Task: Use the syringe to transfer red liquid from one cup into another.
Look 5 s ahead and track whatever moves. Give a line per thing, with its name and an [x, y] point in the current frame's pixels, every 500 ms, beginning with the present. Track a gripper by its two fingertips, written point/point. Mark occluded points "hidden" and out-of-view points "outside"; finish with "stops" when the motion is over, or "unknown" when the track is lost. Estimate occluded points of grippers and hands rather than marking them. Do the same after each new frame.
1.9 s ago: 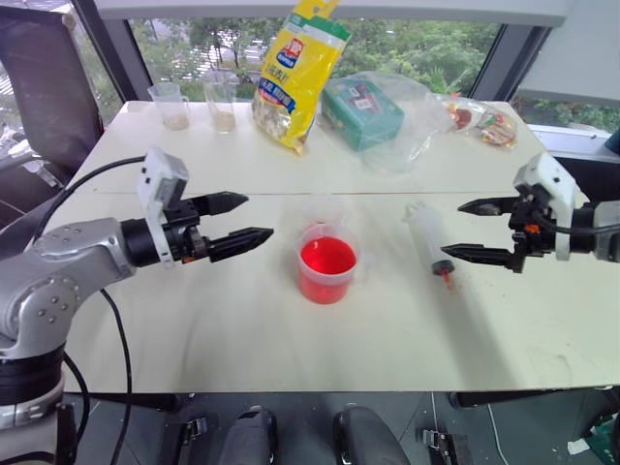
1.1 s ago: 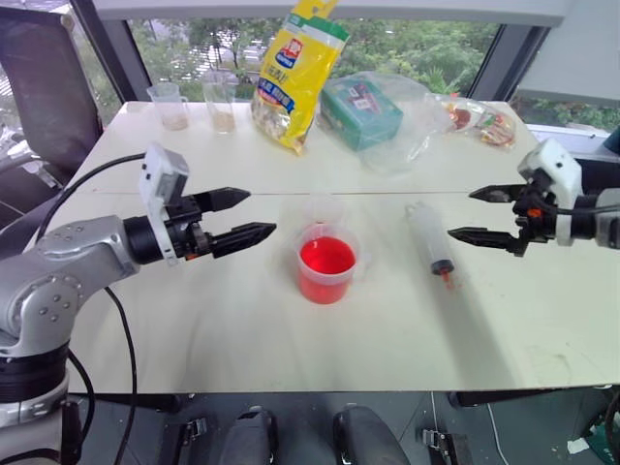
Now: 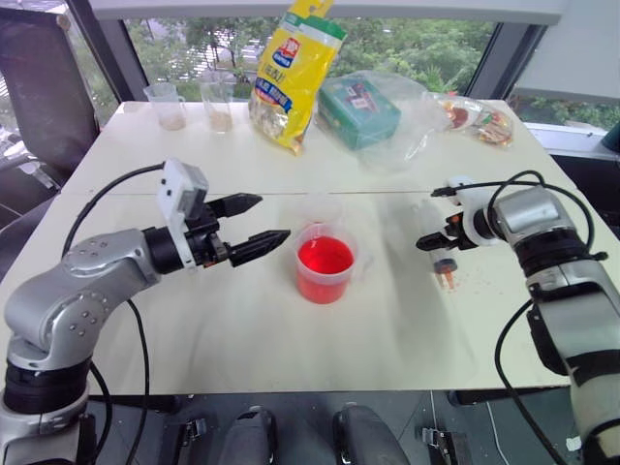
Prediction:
large clear plastic syringe: [434, 240] [433, 230] [378, 146] [331, 188] [320, 212] [326, 212] [326, 208] [326, 204] [326, 202] [325, 203] [318, 208]
left gripper: [263, 198]/[291, 232] [258, 183]/[288, 217] [257, 161]/[284, 194] [271, 141]/[297, 176] [291, 130]/[313, 163] [317, 141]/[331, 162] [327, 151]/[331, 155] [328, 144]/[332, 148] [328, 140]/[332, 145] [323, 136]/[330, 144] [297, 127]/[317, 154]
right gripper: [443, 231]/[416, 245] [433, 223]/[412, 232] [382, 139]/[356, 159] [336, 184]/[310, 202] [325, 207]/[301, 226] [331, 207]/[306, 225] [331, 203]/[307, 220] [331, 201]/[307, 218] [331, 201]/[308, 218] [330, 202]/[307, 220] [324, 208]/[301, 227]

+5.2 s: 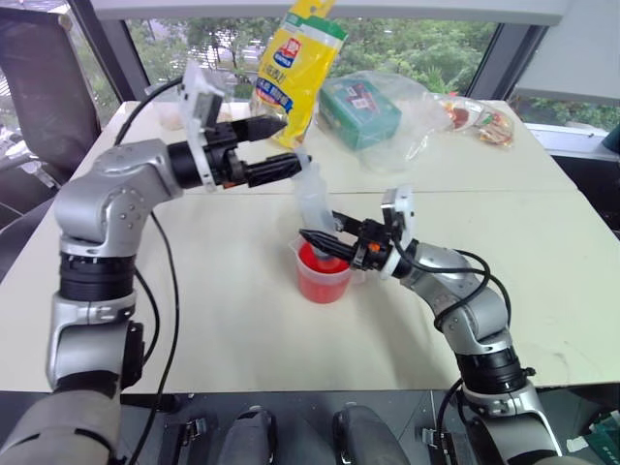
large clear plastic syringe: [316, 210] [320, 140] [314, 120] [312, 150] [313, 156] [314, 161] [318, 163] [322, 160] [325, 156] [327, 152] [414, 191]
left gripper: [287, 123]/[312, 158] [254, 137]/[279, 170] [258, 127]/[284, 159] [286, 93]/[313, 121] [304, 104]/[327, 126] [320, 110]/[328, 114] [323, 114]/[331, 118] [320, 115]/[329, 121] [287, 121]/[305, 138] [254, 127]/[281, 154] [260, 162]/[287, 190]
right gripper: [322, 210]/[298, 231] [326, 149]/[298, 170] [320, 123]/[294, 139] [317, 146]/[294, 162] [318, 152]/[295, 168] [319, 159]/[296, 174] [322, 158]/[300, 174] [326, 154]/[303, 169] [329, 149]/[305, 164] [332, 144]/[307, 158] [419, 186]/[396, 197]

